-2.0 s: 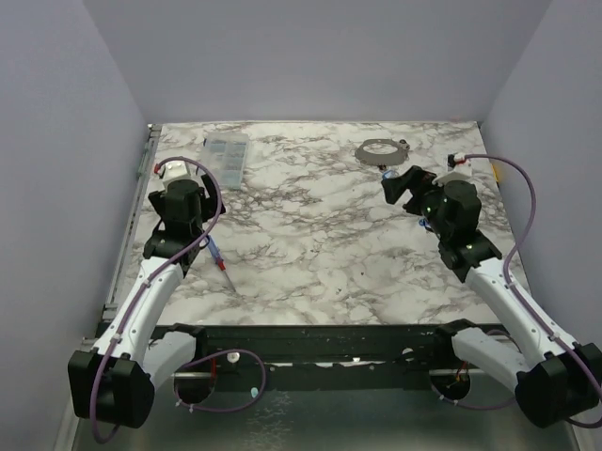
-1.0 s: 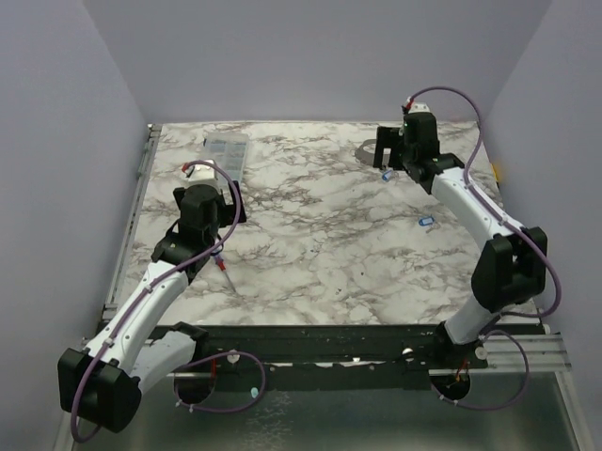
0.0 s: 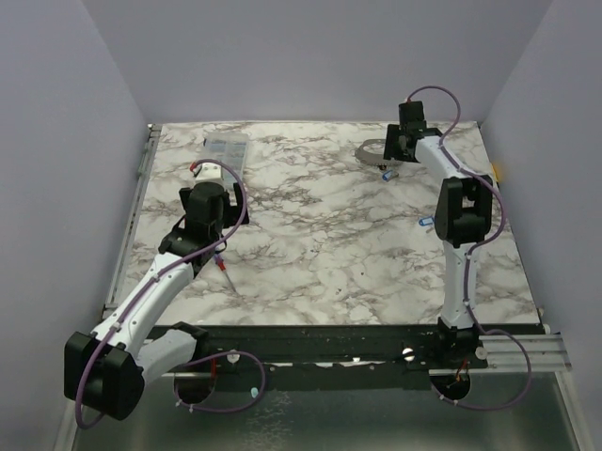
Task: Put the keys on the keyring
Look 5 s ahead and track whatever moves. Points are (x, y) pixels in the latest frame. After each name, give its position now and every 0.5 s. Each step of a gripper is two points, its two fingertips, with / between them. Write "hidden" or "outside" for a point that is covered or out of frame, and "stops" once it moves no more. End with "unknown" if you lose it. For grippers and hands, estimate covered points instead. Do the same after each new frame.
grey metal keyring plate: (381, 152) (381, 152) (381, 152) (380, 153) (382, 161) (384, 174) (384, 175) (384, 175) (384, 175) (386, 176) (388, 181)
robot's right gripper: (389, 158)/(408, 160) (398, 155)/(414, 158) (401, 151)/(410, 153) (403, 156)/(406, 157) (407, 167)/(407, 167) (397, 193)/(397, 193) (387, 198)/(401, 204) (392, 192)/(407, 196) (392, 194)/(401, 195) (397, 196)/(397, 196) (397, 202)/(397, 202)

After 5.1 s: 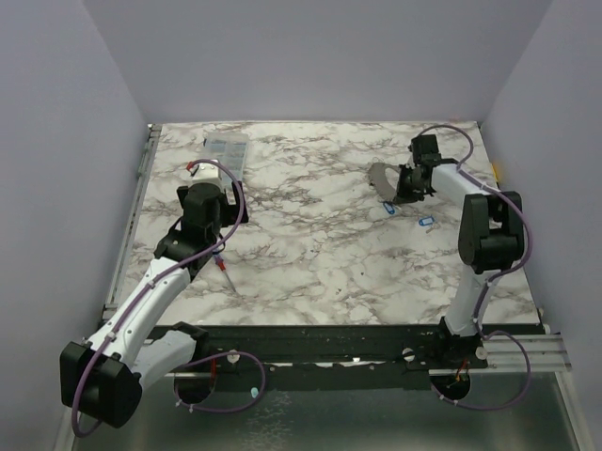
grey metal keyring plate: (388, 182) (383, 188) (380, 204) (378, 200) (381, 209) (384, 209) (376, 209) (374, 210) (384, 210) (385, 208) (373, 207)
robot's left gripper: (206, 204)/(241, 201) (214, 200)/(248, 200) (240, 202)/(271, 207) (302, 213)/(326, 232) (353, 213)/(370, 231) (370, 202)/(386, 222) (381, 193)/(392, 206) (379, 191)/(386, 198) (380, 187)/(388, 193) (380, 185)/(388, 191) (371, 181)/(385, 194)
robot's right gripper: (395, 202)/(395, 202) (380, 198)/(380, 198) (379, 181)/(379, 181) (383, 177)/(383, 177) (389, 178)/(389, 178) (386, 180)/(386, 180) stops

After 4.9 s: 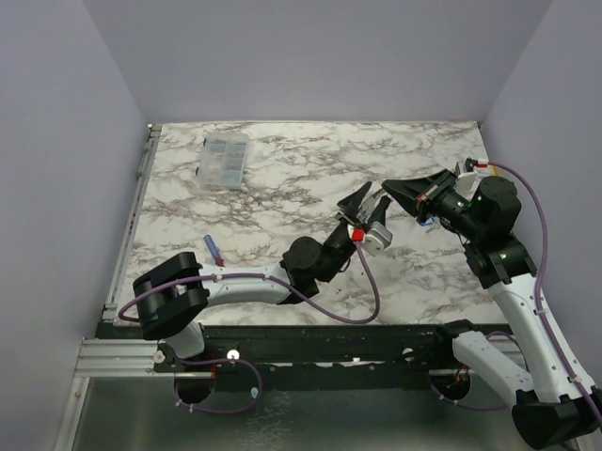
grey metal keyring plate: (373, 208) (376, 205) (374, 204) (372, 204) (372, 204) (371, 203) (361, 203) (343, 209) (341, 221) (343, 246) (345, 249)
robot's left gripper: (372, 182)/(387, 195) (371, 181)/(385, 195) (378, 183)/(388, 194) (385, 186)/(388, 190) (386, 188)/(386, 188) (386, 187)/(387, 187) (374, 193)/(374, 193) (358, 217)/(358, 217) (353, 234)/(353, 234) (358, 253)/(358, 254) (363, 256)/(363, 256)
robot's right gripper: (385, 183)/(385, 183) (384, 184)/(384, 184) (384, 184)/(384, 184) (384, 184)/(384, 184) (384, 184)/(384, 184) (385, 182)/(385, 183) (390, 178)/(390, 191) (415, 181)/(427, 188) (376, 236)/(384, 218) (376, 247)/(371, 220) (369, 256)/(361, 236)

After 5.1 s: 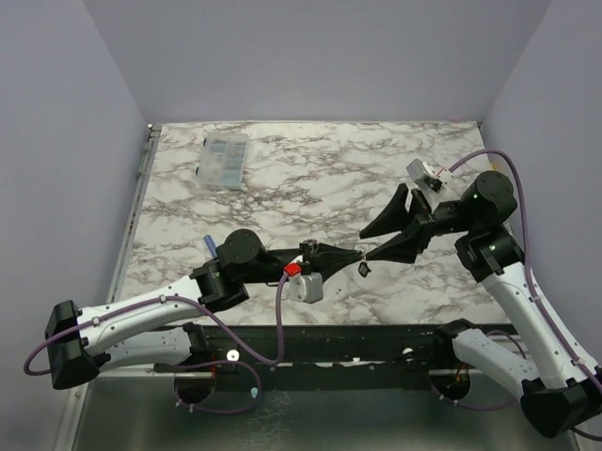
grey metal keyring plate: (345, 249) (347, 250) (351, 253) (367, 262) (371, 265) (372, 264) (372, 261) (362, 250) (356, 247) (340, 237) (327, 223)
robot's left gripper: (363, 256)/(363, 256) (364, 256)/(364, 257) (363, 247)/(364, 256) (354, 236)/(357, 249) (359, 235)/(362, 251) (363, 242)/(365, 255) (365, 241)/(366, 251) (364, 248)/(364, 248) (358, 247)/(358, 248) (336, 247)/(336, 247) (327, 244)/(327, 244)
robot's right gripper: (368, 256)/(360, 236) (360, 253)/(359, 251) (361, 246)/(361, 246) (363, 243)/(363, 243) (363, 241)/(363, 241) (362, 241)/(362, 241) (361, 241)/(361, 241) (360, 243)/(360, 243) (365, 257)/(370, 229) (393, 209)/(418, 196) (402, 221)/(428, 232)

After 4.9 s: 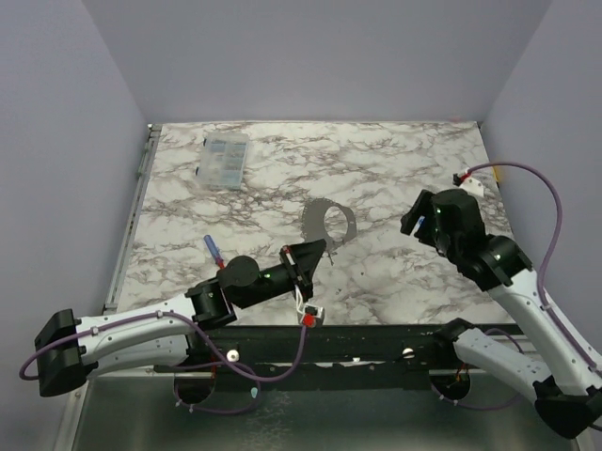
grey metal keyring plate: (328, 224) (322, 223) (318, 237) (319, 241) stops
key with blue tag: (427, 223) (427, 223) hidden (427, 223) (427, 223) (431, 218) hidden (385, 239) stops
robot's left gripper: (327, 244)/(327, 245) (321, 247)/(321, 247) (318, 258)/(318, 259) stops
robot's right gripper: (404, 217)/(430, 227) (418, 221)/(446, 238) (426, 222)/(449, 231) (434, 216)/(450, 222) (434, 219)/(443, 222) (438, 220)/(440, 221) (429, 219)/(429, 219) (383, 244)/(384, 244) (381, 237)/(393, 239) (384, 244)/(390, 244) (382, 242)/(389, 242)

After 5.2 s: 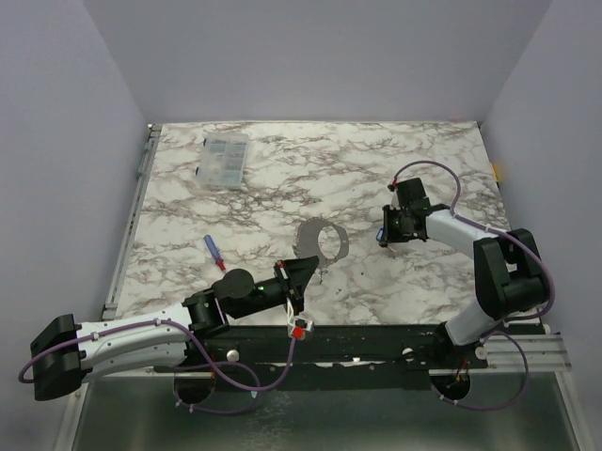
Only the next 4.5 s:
grey metal keyring plate: (322, 242) (322, 242) (321, 243) (321, 244) (321, 244) (321, 244) (319, 238) (317, 222) (326, 207) (327, 206)
key with blue tag: (383, 238) (383, 237) (378, 233) (365, 235) (358, 246) (350, 256) (343, 261) (334, 258) (343, 249) (338, 251)
robot's left gripper: (320, 261)/(320, 262) (320, 262)/(320, 262) (320, 262)/(319, 263) (320, 263)/(320, 263) (320, 263)/(320, 263) (320, 263)/(320, 264) (319, 262)/(318, 262) (320, 244)/(320, 244) (331, 231)/(331, 231) (333, 230)/(332, 230)
robot's right gripper: (382, 240)/(386, 240) (384, 239)/(384, 239) (385, 231)/(385, 231) (364, 234)/(364, 234) (359, 235)/(359, 235) (355, 248)/(355, 248) (341, 267)/(341, 267) (341, 250)/(341, 250) (348, 243)/(348, 243) (347, 244)/(347, 244)

